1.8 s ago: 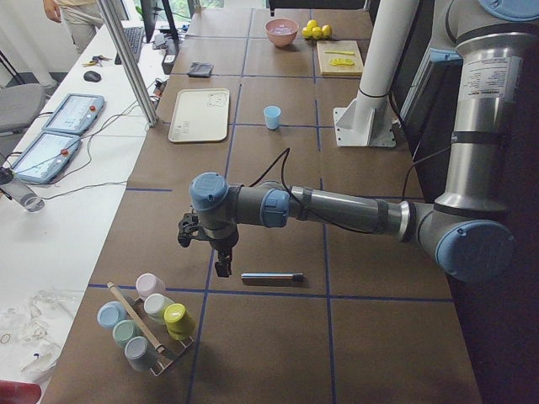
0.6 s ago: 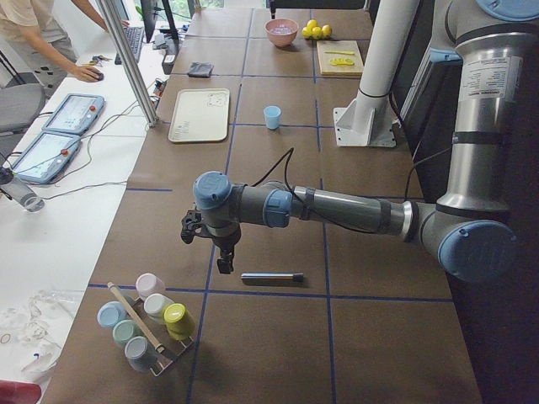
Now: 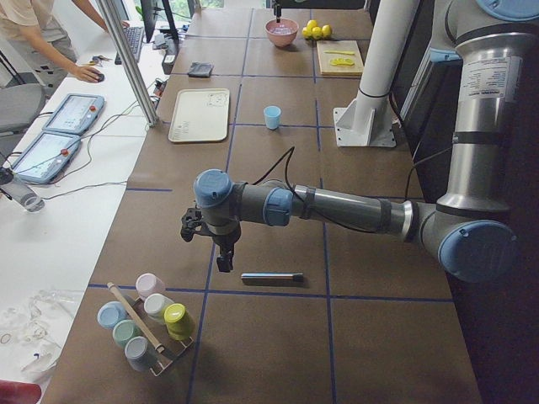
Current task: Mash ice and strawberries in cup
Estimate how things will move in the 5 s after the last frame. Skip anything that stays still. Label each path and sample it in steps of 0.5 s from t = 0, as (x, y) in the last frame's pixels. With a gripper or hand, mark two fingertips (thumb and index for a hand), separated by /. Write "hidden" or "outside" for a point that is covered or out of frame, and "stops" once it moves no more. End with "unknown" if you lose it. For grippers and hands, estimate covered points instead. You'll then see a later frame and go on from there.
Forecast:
clear ice cube: (285, 31) (285, 31) (285, 31) (285, 31) (285, 31) (286, 27) (287, 24) (281, 50) (275, 77) (275, 98) hidden
hand on the right: (123, 27)/(130, 24) (124, 26)/(131, 23) (125, 25)/(132, 23) (127, 26)/(135, 24) (128, 28)/(138, 25) (129, 28)/(139, 25) (128, 28)/(137, 26) (120, 35)/(128, 35) (112, 42)/(118, 45) (108, 42)/(114, 45) (99, 34)/(106, 38)
robot's right gripper: (282, 27)/(280, 20) (285, 29)/(286, 22) (287, 33)/(290, 26) (289, 36)/(292, 29) (290, 37)/(293, 32) (291, 35)/(291, 34) (290, 27)/(291, 26) (280, 44)/(282, 43) (275, 78)/(278, 77) (277, 106)/(280, 105) (277, 112)/(282, 109)

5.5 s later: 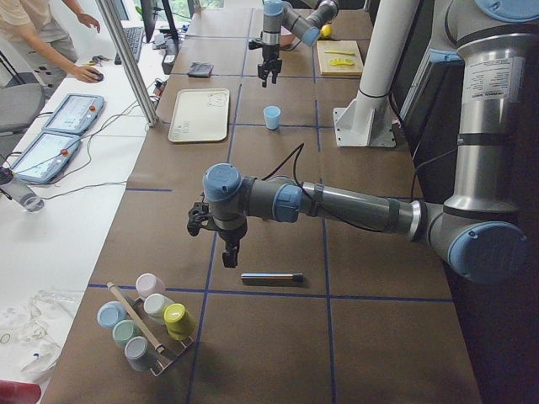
clear ice cube: hidden hidden hidden (284, 30) (284, 30) (284, 30) (284, 30) (284, 30) (285, 26) (285, 28) (279, 49)
robot's right gripper: (268, 92)/(277, 89) (268, 54)/(274, 50) (275, 33)/(277, 26) (285, 28)/(284, 21) (287, 30)/(285, 23) (288, 33)/(285, 26) (290, 35)/(287, 28) (290, 35)/(289, 32) (290, 31)/(289, 29) (290, 28)/(289, 26) (280, 48)/(281, 47)

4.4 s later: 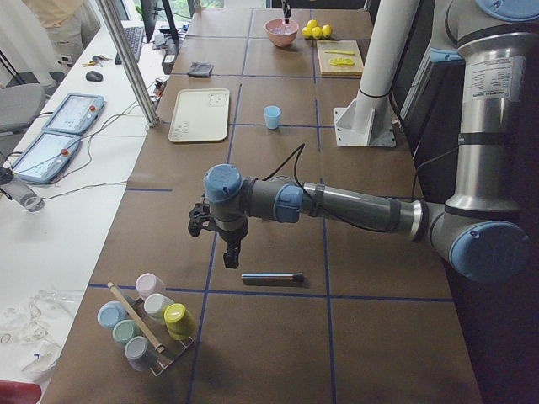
clear ice cube: (286, 23) (280, 44) (276, 58) hidden hidden hidden hidden hidden hidden hidden hidden
robot's right gripper: (291, 27)/(290, 25) (282, 42)/(282, 41) (278, 66)/(280, 65) (274, 91)/(276, 90) (271, 105)/(274, 104) (273, 109)/(276, 107) (271, 107)/(276, 104) (263, 75)/(270, 71) (269, 39)/(272, 35) (282, 28)/(283, 21) (286, 29)/(285, 22)

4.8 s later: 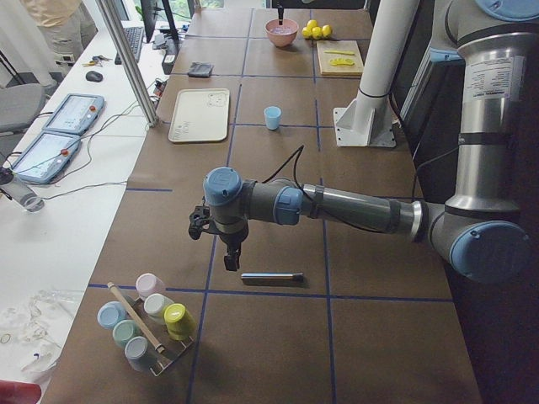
clear ice cube: (279, 31) (279, 31) (279, 31) (279, 31) (279, 28) (279, 24) (278, 38) (275, 61) (272, 85) (269, 102) hidden
reacher tool with green handle: hidden hidden hidden hidden hidden (45, 231) (34, 214) (18, 188) (11, 137) (20, 56) (34, 23)
white paper sheet: hidden hidden hidden hidden hidden (56, 328) (47, 315) (35, 295) (37, 225) (62, 100) (83, 52)
hand on the left: outside outside outside (61, 74)/(57, 81) (52, 98)/(46, 105) (42, 125)/(33, 131) (31, 123)/(22, 130) (21, 105)/(14, 113) (14, 94)/(8, 103) outside outside
hand on the right: outside outside outside outside outside (59, 11)/(56, 19) (58, 10)/(55, 17) (58, 7)/(54, 14) (61, 10)/(58, 16) (74, 22)/(74, 31) (90, 40)/(96, 50)
robot's right gripper: (285, 29)/(285, 21) (285, 31)/(285, 24) (282, 34)/(282, 28) (283, 36)/(283, 30) (283, 36)/(283, 33) (283, 31)/(282, 29) (282, 29)/(282, 27) (277, 54)/(279, 53) (273, 90)/(276, 89) (272, 107)/(275, 106) (273, 111)/(278, 107)

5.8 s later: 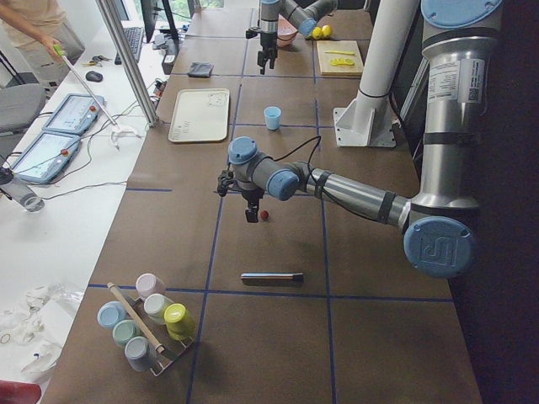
red strawberry: (264, 215) (264, 215) (264, 215) (263, 211) (261, 204) hidden hidden hidden hidden hidden hidden
hand on the left: (61, 48)/(61, 59) outside outside outside outside outside outside (48, 65)/(48, 72) outside outside outside
robot's left gripper: (255, 222)/(260, 200) (265, 221)/(269, 202) (263, 225)/(267, 207) (263, 223)/(266, 207) (263, 213)/(264, 207) (261, 161)/(262, 155) (278, 112)/(278, 106) (279, 107)/(279, 101) (276, 112)/(276, 105) (275, 118)/(275, 103) (265, 144)/(267, 129)
robot's right gripper: (265, 79)/(274, 74) (269, 73)/(276, 67) (269, 73)/(276, 66) (269, 73)/(276, 66) (269, 72)/(276, 66) (269, 66)/(277, 60) (270, 64)/(277, 58) (270, 63)/(277, 58) (270, 63)/(277, 58) (270, 64)/(277, 58) (268, 55)/(275, 49)

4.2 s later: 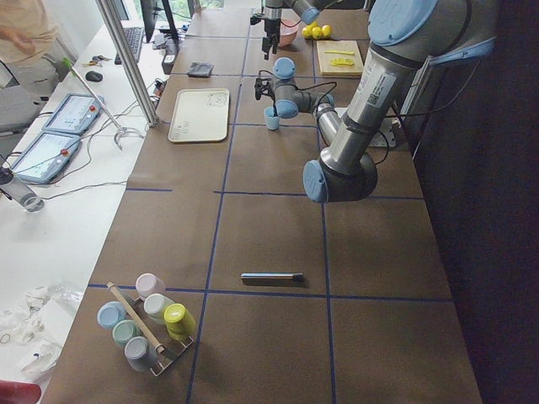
steel muddler with black tip: (272, 277) (272, 277) (272, 277) (272, 277) (272, 277) (272, 277) (272, 277) (272, 277) (272, 277) (267, 244) (260, 203)
robot's left gripper: (276, 113)/(276, 103) (273, 125)/(274, 110) (258, 174)/(261, 159) (245, 242)/(251, 225) (244, 275)/(249, 257) (248, 286)/(251, 267) (249, 289)/(252, 270) (251, 287)/(253, 269) (254, 284)/(257, 267) (255, 278)/(256, 271) (241, 223)/(243, 216)
robot's right gripper: (270, 64)/(277, 58) (269, 62)/(277, 56) (268, 50)/(274, 44) (272, 39)/(277, 32) stops

